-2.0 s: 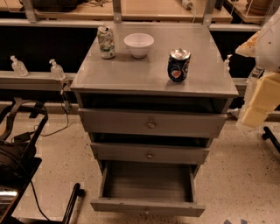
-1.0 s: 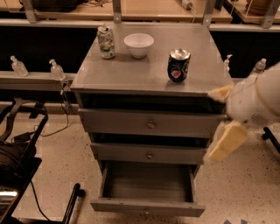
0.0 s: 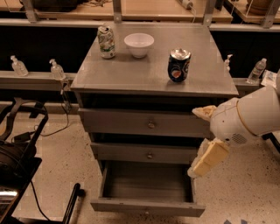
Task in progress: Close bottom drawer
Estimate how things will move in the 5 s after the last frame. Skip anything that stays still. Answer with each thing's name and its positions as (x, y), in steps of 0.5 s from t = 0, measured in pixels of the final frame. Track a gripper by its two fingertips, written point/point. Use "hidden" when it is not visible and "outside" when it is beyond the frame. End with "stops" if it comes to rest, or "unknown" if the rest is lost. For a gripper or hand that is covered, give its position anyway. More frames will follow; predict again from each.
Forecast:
robot gripper: (193, 111)/(190, 175) (187, 121)/(185, 182) (173, 146)/(169, 203) (164, 156)/(164, 211) (166, 157)/(165, 210) (168, 158)/(166, 209) (168, 167)/(165, 217) (169, 169)/(165, 218) (170, 176)/(166, 222) (171, 180)/(166, 222) (169, 181)/(165, 222)

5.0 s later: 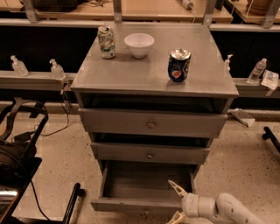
gray drawer with knob: (148, 188) (148, 188) (148, 188) (148, 188) (148, 186) (148, 184) (148, 182) (148, 182) (148, 179) stops
robot gripper: (169, 181)/(165, 222) (161, 195)/(159, 215) (158, 207)/(158, 210) (161, 209)/(161, 212) (162, 209)/(162, 211) (162, 206)/(162, 209) (163, 204)/(162, 207) (162, 204)/(162, 206) (160, 201)/(159, 203) stops

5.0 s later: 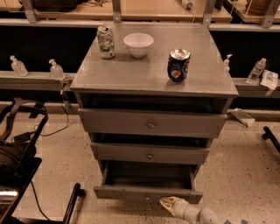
gray drawer with knob: (148, 177) (148, 176) (148, 174) (148, 172) (148, 169) (148, 169) (148, 169) (148, 165) stops
robot gripper: (161, 199)/(160, 201) (161, 198)/(160, 200) (161, 194)/(161, 197) (161, 192)/(160, 194) (161, 188)/(160, 190) (160, 189)/(159, 191) (157, 187)/(157, 189) (158, 182)/(157, 184) (157, 181)/(157, 183) (156, 180)/(155, 182) (154, 179)/(154, 181)

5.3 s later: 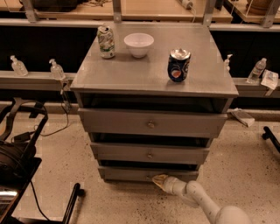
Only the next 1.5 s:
robot gripper: (153, 178)/(153, 180) (153, 184)/(153, 186) (160, 190)/(160, 192) (168, 193)/(167, 195)

